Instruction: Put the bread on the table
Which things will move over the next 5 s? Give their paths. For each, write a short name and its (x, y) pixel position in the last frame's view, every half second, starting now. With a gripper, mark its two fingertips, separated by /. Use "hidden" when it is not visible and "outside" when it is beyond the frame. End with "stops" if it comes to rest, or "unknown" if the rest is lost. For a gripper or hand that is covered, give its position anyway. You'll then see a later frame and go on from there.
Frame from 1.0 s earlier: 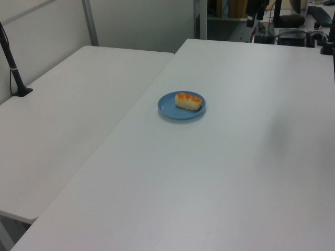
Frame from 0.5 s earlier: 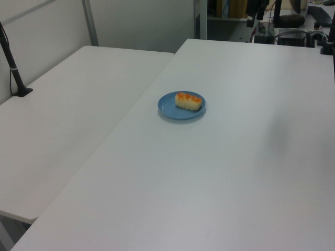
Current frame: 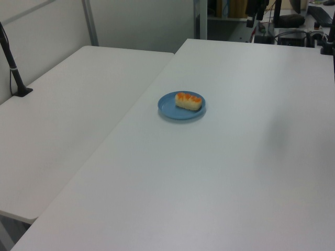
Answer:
small bread loaf with orange crust: (188, 101) (188, 101) (188, 101) (188, 101) (188, 101) (188, 102) (187, 102) (193, 88) (235, 77) (242, 98) (238, 111)
gripper: (259, 21)/(250, 28) (251, 24)/(243, 31) (230, 42)/(221, 50) (207, 74)/(195, 82) (199, 89)/(187, 99) (197, 93)/(187, 104) (193, 100)/(189, 104) (198, 85)/(194, 89) (241, 72)/(241, 77) (253, 90)/(253, 95) (243, 107)/(241, 112)

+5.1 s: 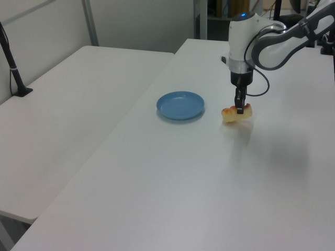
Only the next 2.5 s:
gripper: (242, 108)/(241, 113) (242, 106)/(240, 117) (241, 91)/(236, 104) (254, 31)/(243, 40) (261, 15)/(253, 23) (259, 17)/(252, 25)

